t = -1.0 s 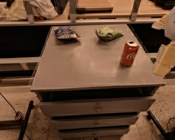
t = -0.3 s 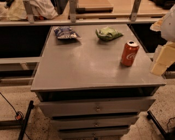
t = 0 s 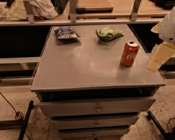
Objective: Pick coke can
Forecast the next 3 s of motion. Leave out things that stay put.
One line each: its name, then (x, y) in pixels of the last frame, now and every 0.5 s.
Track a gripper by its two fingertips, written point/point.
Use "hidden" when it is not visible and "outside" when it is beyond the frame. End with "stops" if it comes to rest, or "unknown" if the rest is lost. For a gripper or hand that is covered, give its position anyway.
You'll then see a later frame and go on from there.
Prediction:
red coke can: (130, 54) (130, 54) (130, 54) (130, 54) (129, 53) (128, 51) (128, 48)
robot gripper: (149, 72)/(149, 63) (142, 68)/(143, 59) (138, 64)/(140, 55) (131, 61)/(136, 51) (128, 57)/(132, 50) (127, 55)/(131, 48) (127, 51)/(131, 45)

